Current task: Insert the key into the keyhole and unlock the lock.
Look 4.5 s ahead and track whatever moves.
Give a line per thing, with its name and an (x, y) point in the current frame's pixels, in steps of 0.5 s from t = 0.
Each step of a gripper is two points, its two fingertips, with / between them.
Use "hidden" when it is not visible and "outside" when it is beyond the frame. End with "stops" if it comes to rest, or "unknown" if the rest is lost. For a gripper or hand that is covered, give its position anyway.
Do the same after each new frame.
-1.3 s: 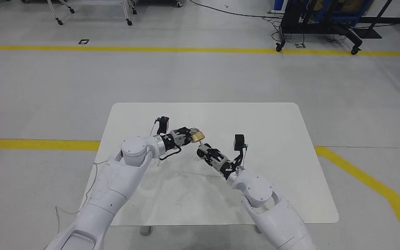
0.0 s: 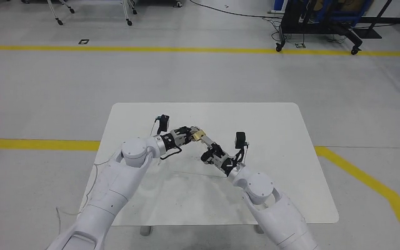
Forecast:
brass padlock: (198, 134) (196, 131) (197, 132) (197, 132) (197, 134) (197, 136) (202, 150) stops
small silver key: (202, 141) (200, 139) (200, 139) (200, 140) (200, 142) (198, 145) (206, 157) stops
robot's left gripper: (200, 129)/(200, 129) (198, 123)/(198, 123) (199, 126)/(199, 126) (200, 126)/(200, 126) (200, 126)/(200, 126) (200, 125)/(200, 125) (203, 144)/(203, 144) (198, 150)/(207, 147) (192, 137)/(211, 133) (178, 115)/(200, 128)
robot's right gripper: (203, 135)/(204, 155) (215, 134)/(201, 155) (203, 136)/(198, 144) (200, 140)/(200, 140) (204, 137)/(204, 138) (221, 128)/(207, 147) (263, 124)/(236, 143) (263, 124)/(236, 143) (263, 122)/(237, 139) (333, 110)/(285, 113)

